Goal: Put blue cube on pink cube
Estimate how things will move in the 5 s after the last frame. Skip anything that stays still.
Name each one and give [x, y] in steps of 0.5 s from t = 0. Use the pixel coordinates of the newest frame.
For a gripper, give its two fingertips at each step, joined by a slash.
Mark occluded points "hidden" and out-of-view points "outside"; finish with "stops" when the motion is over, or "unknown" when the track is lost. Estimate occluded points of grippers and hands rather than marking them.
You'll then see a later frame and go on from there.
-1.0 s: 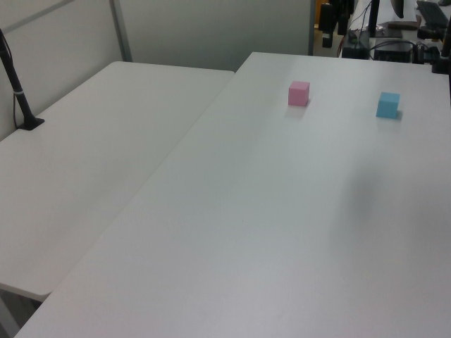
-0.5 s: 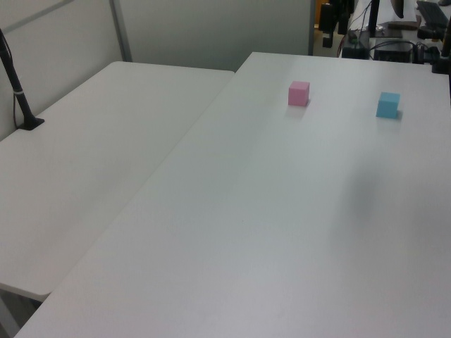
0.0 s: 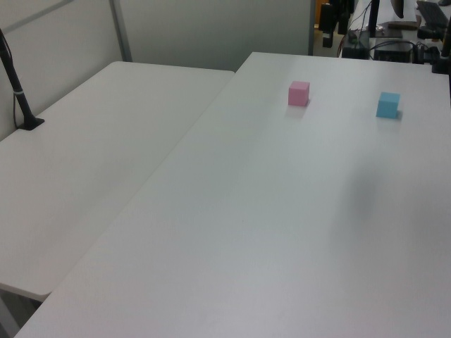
blue cube: [388, 105] [388, 105] [388, 105] [388, 105] [388, 105] [388, 105] [388, 105] [388, 105] [388, 104] [392, 81] [390, 47]
gripper: [342, 35]/[328, 47] [342, 35]/[328, 47] [344, 32]/[330, 44] [380, 15]/[371, 26] [415, 11]/[411, 21] [400, 49]/[397, 61] [390, 87]/[386, 99] [390, 92]/[386, 106] [388, 103]/[386, 112] [391, 84]/[388, 93] [396, 28]/[393, 35]

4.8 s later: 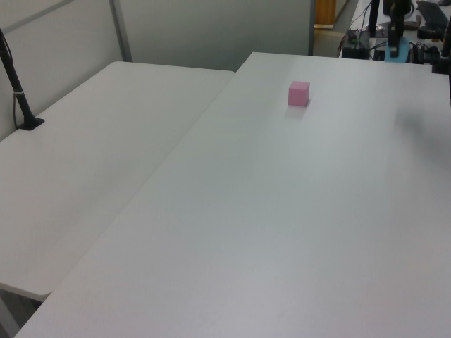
blue cube: [397, 51] [381, 42] [363, 34] [332, 50] [313, 67] [305, 75] [303, 77] [301, 78] stops
gripper: [398, 52]/[395, 60] [395, 23]/[392, 30] [364, 34]/[360, 41] [333, 49]/[328, 57] [311, 67]/[306, 75] [306, 72]/[301, 81] [304, 73]/[299, 82] [304, 73]/[298, 82] [302, 70]/[295, 82] [307, 47]/[298, 61] [304, 26]/[292, 38]

